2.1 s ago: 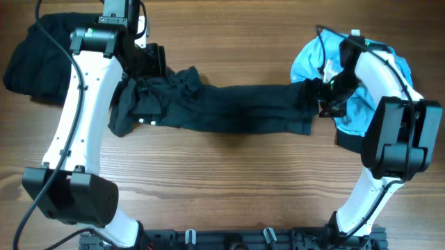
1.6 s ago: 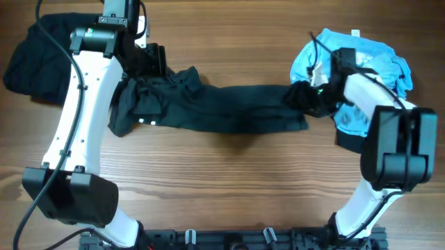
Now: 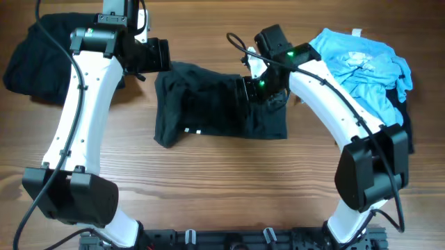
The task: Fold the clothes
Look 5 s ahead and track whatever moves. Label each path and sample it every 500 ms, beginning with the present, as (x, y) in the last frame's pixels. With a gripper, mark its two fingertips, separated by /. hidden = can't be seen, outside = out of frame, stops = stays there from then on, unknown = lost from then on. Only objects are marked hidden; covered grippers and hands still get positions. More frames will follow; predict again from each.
black Nike T-shirt: (214, 104) (214, 104) (214, 104) (214, 104) (215, 104) (215, 104) (215, 105) (218, 109) (221, 112) (220, 111) (216, 110)
robot's left gripper: (138, 63)/(167, 61) (137, 63)/(168, 61) (135, 66)/(171, 63) (143, 95)/(162, 90) (154, 104)/(174, 100) (174, 103)/(188, 99) (180, 105)/(180, 104) (164, 88)/(164, 87) (220, 103)/(239, 113) (217, 95)/(245, 105) (207, 57)/(240, 62)
robot's right gripper: (233, 102)/(255, 101) (232, 122)/(232, 122) (227, 83)/(248, 81) (269, 76)/(292, 78) (268, 76)/(293, 78) (269, 78)/(293, 80) (269, 78)/(293, 80) (269, 80)/(293, 82) (269, 82)/(293, 84) (279, 51)/(307, 54) (280, 41)/(309, 44)

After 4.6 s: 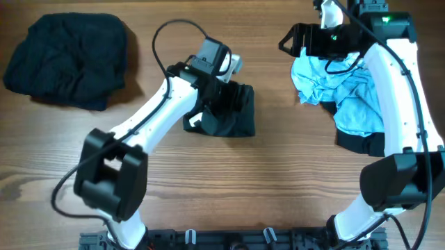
black Nike T-shirt: (220, 111) (215, 110) (213, 109) (212, 107) (211, 106) (209, 100) (206, 94) (203, 90) (193, 96) (191, 97) (197, 93)
robot's left gripper: (219, 90)/(248, 99) (201, 51)/(234, 56) (95, 34)/(123, 16) (23, 74)/(42, 42) (23, 74)/(42, 42) (30, 78)/(47, 46) (30, 78)/(47, 46) (30, 78)/(47, 46) (31, 79)/(48, 47) (32, 81)/(50, 49) (33, 81)/(51, 50)
robot's right gripper: (280, 46)/(309, 50) (280, 41)/(309, 44) (223, 76)/(250, 52) (180, 105)/(189, 78) (173, 118)/(177, 95) (176, 123)/(179, 103) (189, 97)/(189, 97) (178, 68)/(179, 66) (184, 75)/(191, 72) (197, 69)/(198, 69) (245, 70)/(245, 70)

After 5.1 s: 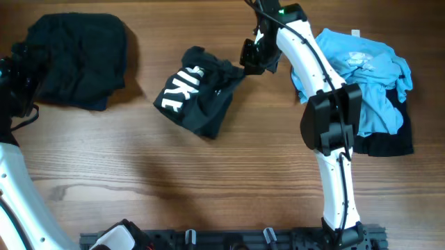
robot's left gripper: (33, 81)/(51, 50) (32, 80)/(50, 49) (26, 76)/(45, 45) (25, 76)/(45, 44) (24, 77)/(43, 45) (25, 78)/(44, 47) (30, 81)/(48, 49) (30, 81)/(48, 49) (30, 82)/(49, 50) (68, 77)/(97, 58) (129, 71)/(157, 66)
robot's right gripper: (245, 73)/(246, 73) (220, 84)/(238, 85) (198, 119)/(213, 118) (200, 132)/(200, 132) (226, 150)/(227, 149) (221, 77)/(251, 77) (222, 87)/(235, 89) (218, 82)/(227, 83) (248, 78)/(248, 78) (237, 83)/(268, 86) (230, 100)/(257, 111)

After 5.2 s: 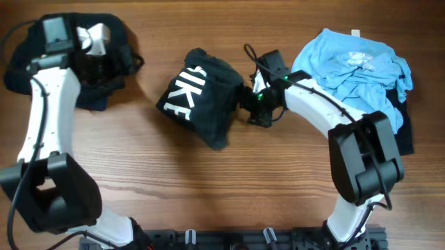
black Nike T-shirt: (202, 96) (202, 96) (202, 96) (202, 96) (202, 96) (200, 94) (189, 71) (128, 41) (66, 26) (53, 33) (67, 42)
robot's left gripper: (113, 73)/(141, 62) (107, 77)/(131, 62) (199, 83)/(231, 92) (200, 98)/(230, 110) (210, 101)/(238, 111) (207, 102)/(215, 106) (188, 68)/(189, 68) (140, 23)/(141, 24) (58, 6)/(59, 7) (41, 19)/(42, 20) (45, 25)/(47, 27)
robot's right gripper: (223, 109)/(247, 121) (219, 108)/(242, 119) (318, 60)/(341, 80) (323, 62)/(346, 82) (323, 62)/(347, 81) (323, 62)/(347, 81) (323, 62)/(347, 81) (323, 62)/(346, 82) (320, 66)/(344, 85) stops

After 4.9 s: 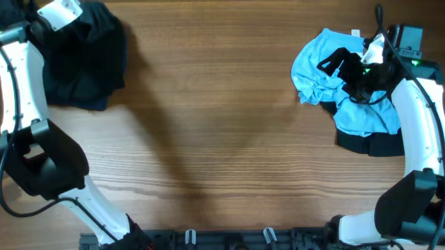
black Nike T-shirt: (66, 40) (72, 47) (73, 51) (73, 52) stops
robot's left gripper: (50, 20)/(51, 21) (26, 17)/(57, 46) (40, 60)/(80, 70) (65, 24)/(66, 24) (63, 53)/(63, 53) (49, 54)/(62, 46) (11, 54)/(49, 30) outside/(52, 83) (5, 156)/(66, 132) (6, 157)/(66, 132) outside/(50, 120)
robot's right gripper: (319, 67)/(342, 86) (319, 65)/(343, 85) (320, 63)/(342, 84) (319, 63)/(341, 84) (319, 64)/(341, 85) (321, 63)/(344, 84) (383, 2)/(423, 21) outside outside outside outside

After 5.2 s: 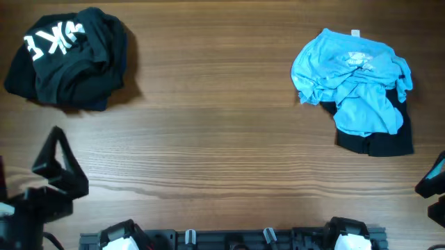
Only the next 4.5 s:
robot's left gripper: outside/(61, 127) (54, 106)/(110, 106) (99, 121)/(140, 122) (113, 132)/(149, 131) stops
robot's right gripper: outside outside outside outside outside outside (419, 86)/outside (349, 99)/(382, 106) (315, 122)/(351, 118) (313, 128)/(347, 126)

